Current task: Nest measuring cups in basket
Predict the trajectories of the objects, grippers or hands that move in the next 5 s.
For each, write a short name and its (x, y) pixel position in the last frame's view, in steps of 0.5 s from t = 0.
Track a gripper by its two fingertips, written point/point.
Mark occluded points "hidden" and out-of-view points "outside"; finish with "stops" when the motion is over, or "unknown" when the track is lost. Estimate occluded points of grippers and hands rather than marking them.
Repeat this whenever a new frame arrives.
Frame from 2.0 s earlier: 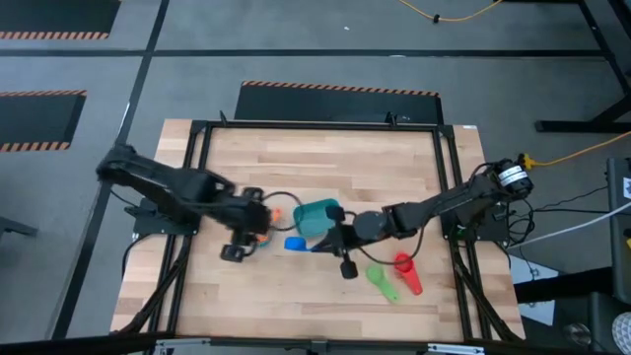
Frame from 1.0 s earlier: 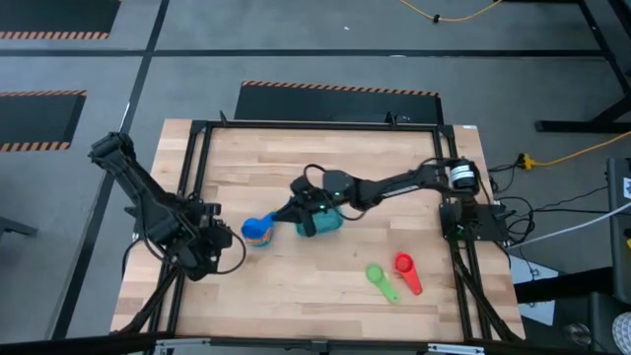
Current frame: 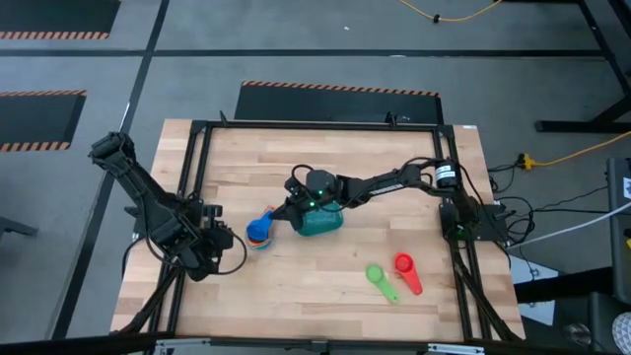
blue measuring cup: (259, 227) (259, 227) (259, 228) (259, 227) (259, 227) (246, 237) stops
orange measuring cup: (259, 229) (259, 229) (259, 229) (259, 229) (259, 230) (246, 238) stops
teal measuring cup: (259, 233) (259, 233) (259, 233) (259, 233) (259, 233) (247, 241) stops
robot's left gripper: (231, 234)/(231, 243) (232, 234)/(231, 243) (233, 235)/(232, 244) (234, 237)/(233, 246) (244, 230)/(245, 239) (249, 220)/(251, 230) (248, 225)/(249, 234) (235, 209)/(237, 217) (236, 222)/(237, 230) (241, 227)/(242, 235) (245, 226)/(246, 234)
robot's right gripper: (269, 217)/(269, 216) (269, 217)/(269, 217) (269, 217)/(269, 214) (272, 199)/(273, 197) (271, 212)/(270, 209) stops

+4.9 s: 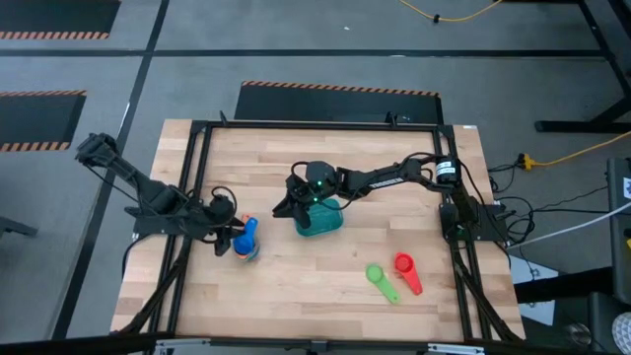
robot's left gripper: (245, 226)/(247, 233) (246, 224)/(247, 231) (246, 225)/(247, 229) (248, 228)/(248, 228) (250, 228)/(250, 229) (248, 227)/(248, 227) (247, 223)/(247, 223) (246, 220)/(246, 220) (247, 227)/(247, 227) stops

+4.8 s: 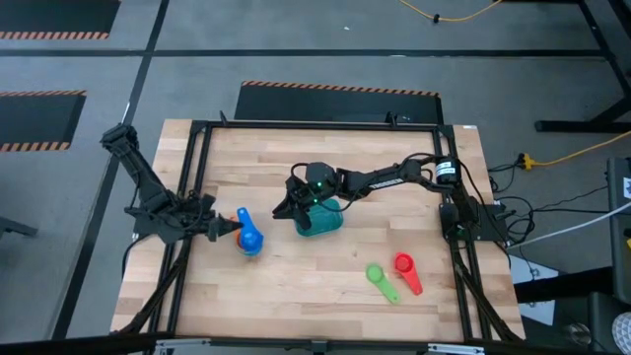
robot's left gripper: (244, 226)/(244, 226) (242, 226)/(242, 226) (241, 229)/(241, 230) (238, 228)/(240, 231) (230, 241)/(232, 244) (232, 233)/(235, 237) (237, 223)/(240, 227) (245, 220)/(248, 224) stops
robot's right gripper: (273, 217)/(273, 213) (273, 217)/(273, 213) (273, 217)/(273, 213) (273, 217)/(273, 213) (274, 219)/(273, 215) (292, 230)/(289, 226) (343, 238)/(342, 231) (383, 252)/(384, 246) (408, 259)/(410, 254) stops

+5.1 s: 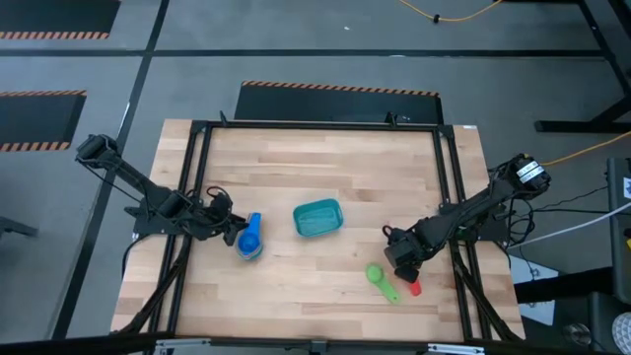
red measuring cup: (407, 272) (410, 273) (389, 263) (353, 247) (317, 234) (280, 226) (270, 229) (271, 232) (277, 234) (284, 242) (288, 248)
robot's left gripper: (247, 221)/(249, 225) (247, 221)/(249, 225) (247, 219)/(250, 223) (248, 219)/(251, 223) (248, 217)/(251, 221) (248, 223)/(250, 227) (250, 220)/(253, 224) (251, 221)/(253, 225) (254, 221)/(253, 227) (266, 237)/(263, 245) (276, 252)/(273, 261)
robot's right gripper: (411, 260)/(414, 255) (406, 262)/(408, 258) (393, 260)/(393, 260) (355, 243)/(355, 242) (306, 222)/(306, 221) (269, 216)/(269, 216) (261, 220)/(261, 219) (263, 223)/(263, 223) (270, 225)/(270, 225) (274, 235)/(273, 234) (277, 247)/(277, 247)

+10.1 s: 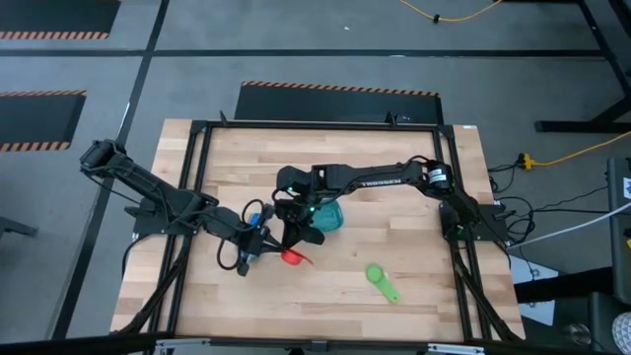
red measuring cup: (294, 257) (294, 257) (290, 254) (271, 239) (252, 225) (251, 220) (254, 222) (256, 226) (251, 231) (249, 235) (249, 237)
robot's left gripper: (286, 251)/(286, 252) (286, 251)/(286, 251) (284, 248)/(284, 248) (263, 234)/(263, 234) (242, 224)/(242, 224) (244, 224)/(244, 224) (248, 233)/(248, 233) (249, 236)/(249, 236) (245, 238)/(245, 238) (242, 244)/(242, 244) (242, 244)/(242, 245)
robot's right gripper: (285, 248)/(283, 244) (287, 235)/(285, 232) (311, 227)/(308, 224) (327, 225)/(324, 221) (322, 224)/(319, 220) (313, 221)/(311, 217) stops

